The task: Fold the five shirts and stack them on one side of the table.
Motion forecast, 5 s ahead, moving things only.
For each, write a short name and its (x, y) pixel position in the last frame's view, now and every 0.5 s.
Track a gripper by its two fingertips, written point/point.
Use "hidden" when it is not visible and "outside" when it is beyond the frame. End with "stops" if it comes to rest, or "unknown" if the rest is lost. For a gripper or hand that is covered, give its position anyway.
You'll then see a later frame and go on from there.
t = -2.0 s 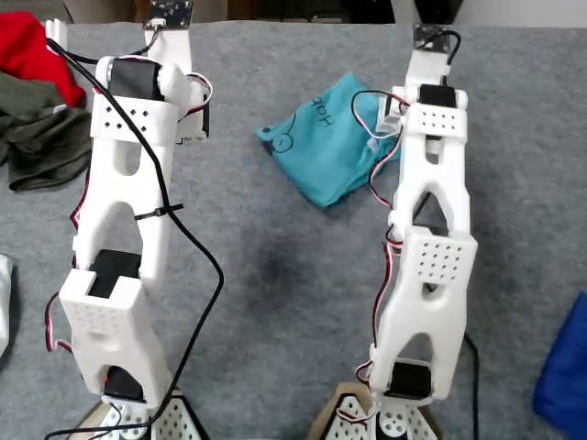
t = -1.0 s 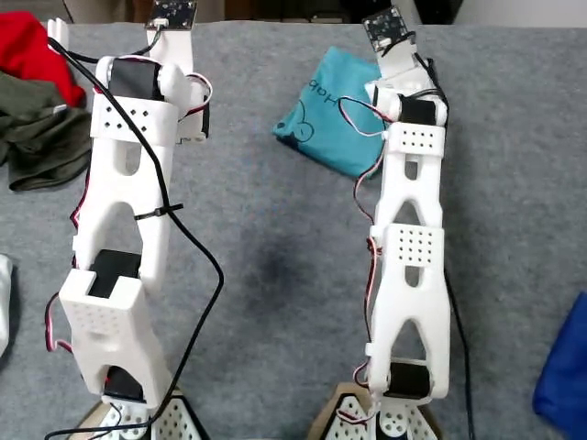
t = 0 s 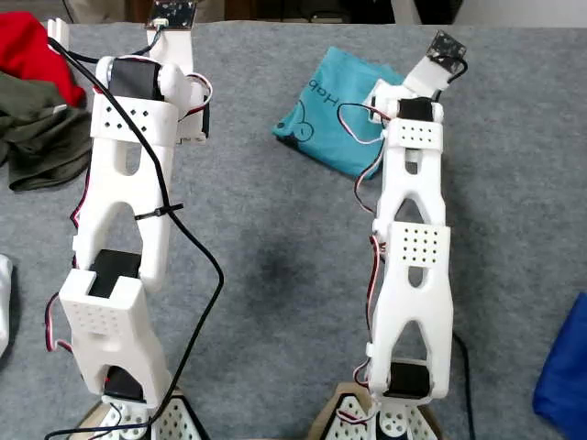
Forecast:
teal shirt: (342, 114) (342, 114) (345, 114) (352, 115) (350, 110) (352, 113) (352, 113) (349, 113) (339, 119) (371, 131) (481, 165)
left gripper: (165, 156)/(176, 156) (167, 169)/(178, 169) (166, 168)/(177, 168) (163, 165)/(174, 165) (174, 168)/(185, 169) stops
right gripper: (399, 117)/(377, 101) (397, 120)/(378, 104) (398, 117)/(388, 109) (408, 113)/(399, 105) (392, 98)/(383, 93) (398, 109)/(381, 102) (400, 113)/(386, 107) (395, 112)/(385, 109) (379, 111)/(370, 108) (427, 123)/(418, 119) (543, 144)/(537, 138)

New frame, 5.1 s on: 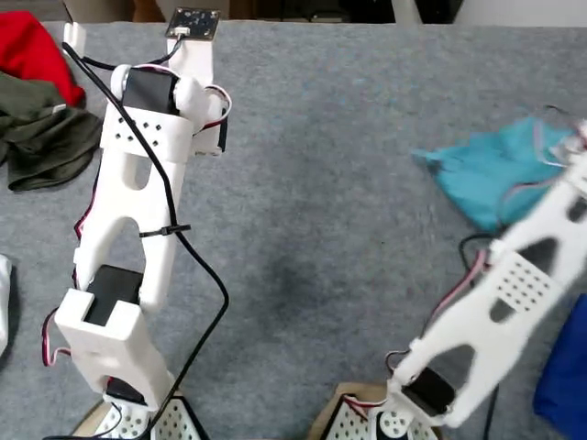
teal shirt: (503, 172) (564, 249) (581, 284) hidden (581, 377) (579, 382) (579, 385) stops
left gripper: (177, 169)/(188, 170) (199, 172)/(210, 173) (219, 179)/(230, 181) (229, 184)/(240, 187) (238, 189)/(249, 192) (238, 189)/(249, 192) (238, 189)/(249, 192) (238, 189)/(249, 192) outside outside outside
right gripper: (567, 148)/(560, 142) outside outside outside outside outside outside outside outside (556, 209)/(543, 203) (429, 210)/(417, 208)

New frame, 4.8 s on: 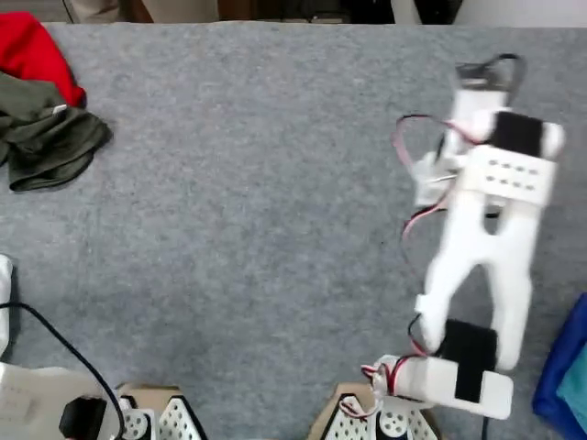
white shirt with cartoon print: (4, 302) (4, 302) (4, 302) (4, 302) hidden hidden hidden (149, 245) (168, 252) (183, 257) (183, 257)
left gripper: outside outside outside outside outside outside outside (233, 204)/(244, 206) (137, 207)/(159, 207) (39, 244)/(71, 231) (32, 307)/(47, 296)
right gripper: (440, 209)/(428, 207) (413, 210)/(400, 210) (403, 192)/(391, 192) (404, 178)/(392, 178) (404, 178)/(392, 178) (399, 195)/(387, 196) (449, 211)/(437, 213) (486, 219)/(475, 223) (415, 204)/(404, 211) (325, 190)/(314, 198) (211, 175)/(196, 189)

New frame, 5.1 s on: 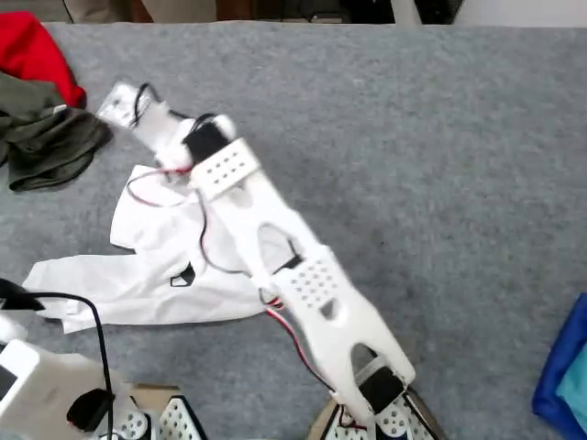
white shirt with cartoon print: (183, 257) (183, 257) (185, 254) (189, 242) (193, 240) (193, 240) (186, 242) (179, 244) (179, 245) (175, 256) (176, 264)
left gripper: (35, 314)/(46, 307) (40, 318)/(52, 313) (45, 317)/(57, 312) (61, 302)/(86, 285) (41, 280)/(73, 247) (39, 289)/(64, 265) (32, 286)/(48, 271) (26, 283)/(32, 278) (18, 256)/(25, 252) (11, 236)/(17, 231) (18, 241)/(25, 236)
right gripper: (191, 172)/(174, 187) (174, 171)/(162, 183) (180, 164)/(172, 172) (200, 115)/(193, 123) (210, 110)/(203, 117) (210, 110)/(203, 117) (210, 111)/(203, 118) (210, 112)/(203, 119) (233, 120)/(225, 126) (276, 186)/(266, 190) (301, 221)/(289, 226)

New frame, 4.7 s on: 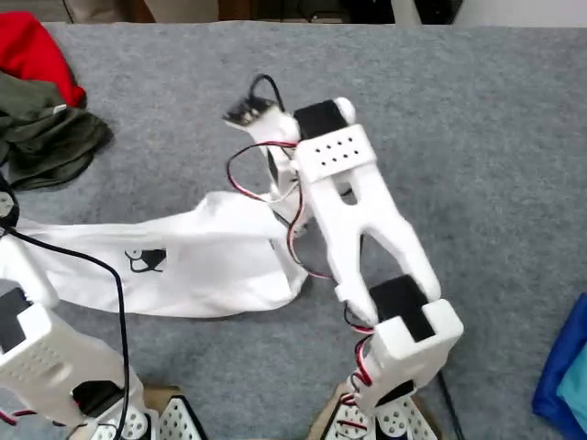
white shirt with cartoon print: (172, 262) (178, 265) (184, 267) (188, 269) (188, 269) (188, 269) (188, 269) (188, 269) (185, 231) (181, 203) (117, 236)
left gripper: (7, 229)/(14, 225) (26, 248)/(33, 244) (44, 267)/(52, 263) (55, 279)/(63, 274) (55, 279)/(63, 274) (55, 279)/(63, 274) (55, 279)/(63, 274) (55, 279)/(63, 274) (25, 225)/(33, 219) (2, 181)/(9, 175) outside
right gripper: (299, 227)/(288, 231) (302, 217)/(290, 223) (305, 208)/(292, 215) (298, 206)/(285, 214) (294, 216)/(282, 224) (309, 228)/(294, 236) (308, 239)/(293, 247) (303, 242)/(293, 247) (326, 143)/(316, 148) (372, 51)/(362, 55) (420, 46)/(409, 48)

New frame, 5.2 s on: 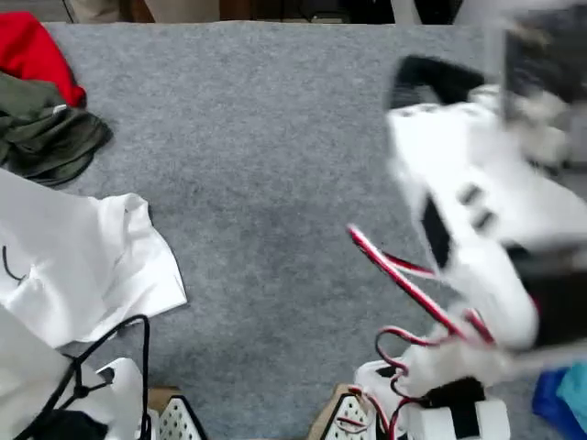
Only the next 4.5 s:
white shirt with cartoon print: (78, 257) (96, 244) (206, 216) (296, 207) (260, 208) (244, 210) stops
left gripper: outside (2, 75)/(13, 78) (223, 58)/(243, 63) (296, 55)/(312, 62) (177, 71)/(191, 75) (119, 82)/(132, 84) (114, 90)/(127, 92) stops
right gripper: (415, 58)/(404, 60) (378, 130)/(366, 134) (498, 209)/(486, 205) (488, 256)/(477, 252) (370, 245)/(356, 251) (320, 244)/(299, 256) (309, 252)/(284, 265) (306, 241)/(280, 255) (307, 257)/(282, 270) (302, 244)/(279, 257)

